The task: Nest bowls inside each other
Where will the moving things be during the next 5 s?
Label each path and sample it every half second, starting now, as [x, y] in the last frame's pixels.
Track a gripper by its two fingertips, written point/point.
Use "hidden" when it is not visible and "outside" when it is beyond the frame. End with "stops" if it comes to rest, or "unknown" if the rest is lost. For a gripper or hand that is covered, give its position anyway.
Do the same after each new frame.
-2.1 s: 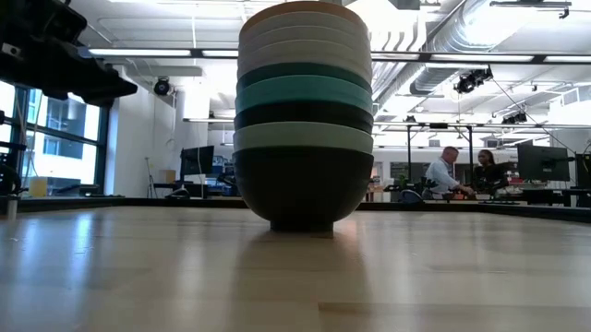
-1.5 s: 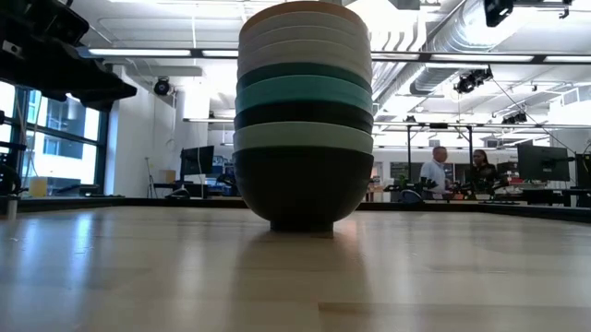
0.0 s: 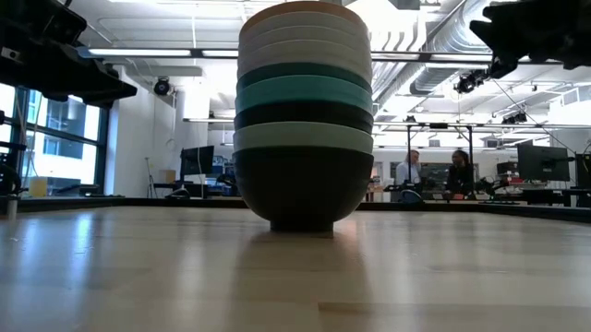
robot's right gripper: [482, 14]/[471, 25] [480, 18]/[469, 28] [474, 66]/[463, 74] [472, 81]/[462, 88] stops

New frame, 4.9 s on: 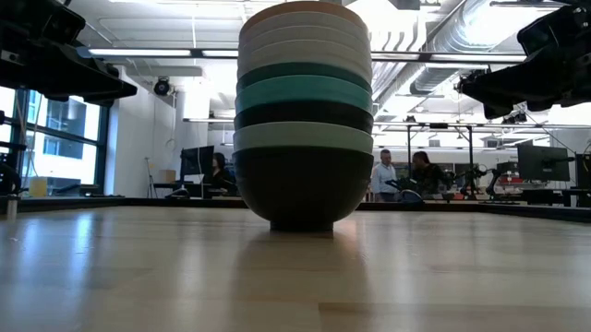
robot's left gripper: [141, 82]/[129, 79] [144, 69]/[133, 65] [150, 27]/[141, 16] [153, 44]/[144, 35] [152, 55]/[142, 51] [156, 64]/[146, 60] [157, 27]/[148, 16] [156, 26]/[147, 15] [156, 26]/[147, 15] [157, 36]/[148, 25] [158, 37]/[149, 27]

